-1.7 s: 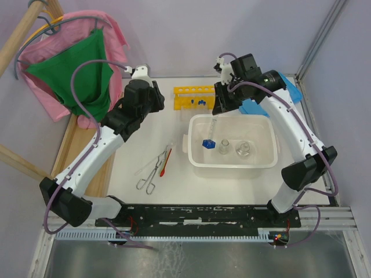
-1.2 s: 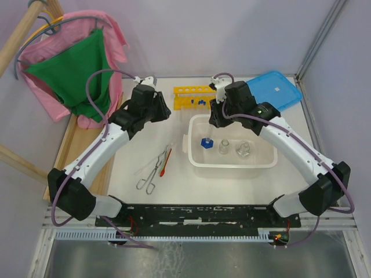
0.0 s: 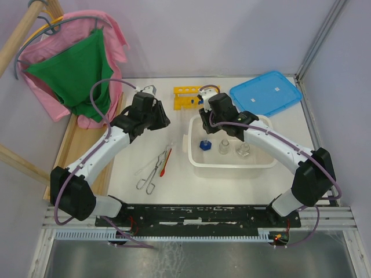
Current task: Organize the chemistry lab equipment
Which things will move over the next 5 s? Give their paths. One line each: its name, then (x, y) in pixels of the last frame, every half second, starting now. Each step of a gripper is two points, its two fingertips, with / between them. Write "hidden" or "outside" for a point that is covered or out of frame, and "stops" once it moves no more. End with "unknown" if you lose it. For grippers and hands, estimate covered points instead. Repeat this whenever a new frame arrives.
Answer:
thin test tube brush: (163, 158) (163, 158) (163, 158) (163, 158) (163, 158) (164, 158) (167, 158) (168, 144) (178, 108) hidden hidden
red spatula spoon: (166, 163) (166, 163) (166, 163) (166, 163) (166, 163) (167, 163) (174, 162) stops
robot's left gripper: (164, 123)/(169, 122) (163, 125)/(169, 124) (164, 140)/(168, 140) (165, 152)/(168, 152) (166, 151)/(169, 150) (168, 152)/(170, 151) (169, 151)/(169, 151) (170, 133)/(170, 133) (195, 95)/(195, 95) (226, 121)/(226, 121) (231, 144)/(231, 144)
robot's right gripper: (204, 126)/(208, 124) (203, 128)/(211, 124) (213, 100)/(225, 95) (219, 102)/(232, 98) (221, 102)/(234, 98) (222, 102)/(235, 99) (223, 102)/(236, 99) (226, 100)/(239, 98) (243, 99)/(255, 100) (276, 101)/(285, 108) (286, 101)/(294, 109)

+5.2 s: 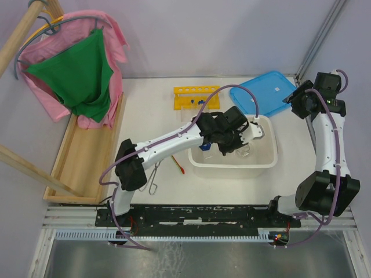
robot's left gripper: (232, 151)/(232, 151) (226, 162)/(226, 162) (224, 165)/(224, 165) (222, 168)/(222, 168) (221, 168)/(221, 168) (219, 166)/(220, 169) (220, 161)/(222, 167) (220, 144)/(225, 154) (177, 104)/(188, 107) (161, 144)/(169, 142) (168, 154)/(173, 149)
robot's right gripper: (285, 100)/(293, 109) (283, 103)/(291, 111) (282, 102)/(289, 110) (280, 102)/(287, 111) (280, 103)/(287, 111) (280, 104)/(286, 112) (279, 104)/(286, 112) (278, 103)/(285, 112) (272, 103)/(279, 110) (269, 103)/(276, 110) (265, 104)/(272, 111)

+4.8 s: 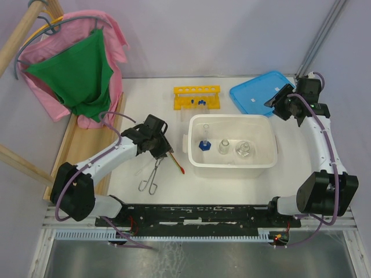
red spatula spoon: (176, 162) (176, 162) (176, 162) (178, 161) (170, 133) (185, 96) (221, 144) (218, 155) (223, 160) hidden hidden
robot's left gripper: (167, 155)/(172, 151) (171, 160)/(176, 155) (174, 164)/(179, 160) (179, 162)/(179, 162) (171, 144)/(171, 144) (179, 96)/(179, 96) (219, 143)/(219, 143) (217, 153)/(217, 153) (215, 161)/(215, 161) (214, 166)/(214, 166) (212, 168)/(212, 168)

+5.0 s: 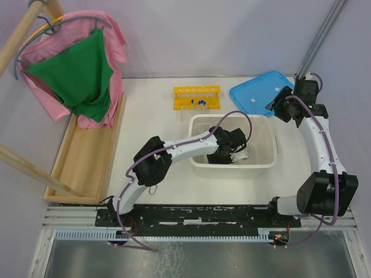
clear plastic pipette: hidden hidden hidden (147, 166) (147, 166) (147, 166) (147, 166) (147, 166) (147, 166) (156, 143) (166, 119)
robot's left gripper: (211, 168)/(212, 168) (210, 165)/(211, 170) (216, 147)/(219, 153) (161, 120)/(168, 124) (140, 149)/(147, 152) (138, 151)/(145, 151) (141, 159)/(149, 158) (143, 158)/(150, 158) (147, 158)/(153, 159) (149, 159)/(153, 159) (152, 153)/(152, 153)
robot's right gripper: (267, 107)/(275, 113) (267, 107)/(275, 114) (267, 107)/(275, 113) (265, 107)/(272, 114) (259, 109)/(267, 115) stops

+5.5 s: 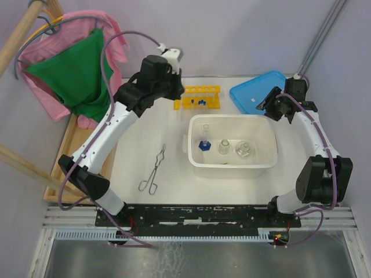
robot's left gripper: (185, 90)/(185, 90) (229, 136)/(229, 136) (218, 157)/(218, 157) (217, 163)/(217, 163) (216, 167)/(216, 167) (215, 165)/(216, 169) (215, 155)/(218, 161) (168, 108)/(178, 111) (155, 138)/(165, 140) (160, 140)/(169, 140) (161, 145)/(168, 145)

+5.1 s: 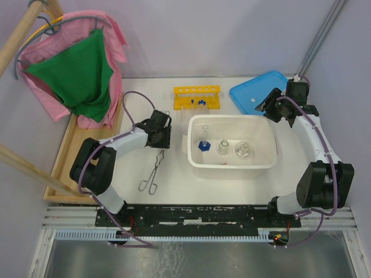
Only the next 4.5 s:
metal crucible tongs: (154, 173) (154, 173) (154, 173) (155, 173) (158, 160) (159, 152) (159, 148) (160, 144) (163, 136) (165, 129)
robot's left gripper: (161, 146)/(168, 147) (162, 147)/(168, 148) (163, 147)/(166, 147) (164, 147)/(165, 148) (164, 128)/(165, 128) (158, 120)/(159, 120) (155, 122)/(156, 122) (153, 120)/(154, 120) (155, 114)/(156, 114) (153, 103)/(155, 103)
robot's right gripper: (256, 108)/(264, 114) (256, 108)/(264, 114) (256, 108)/(264, 114) (256, 108)/(263, 114) (249, 106)/(256, 111) (235, 103)/(242, 106) (222, 106)/(228, 107) (208, 115)/(214, 114) (202, 115)/(207, 113) (192, 116)/(196, 113)

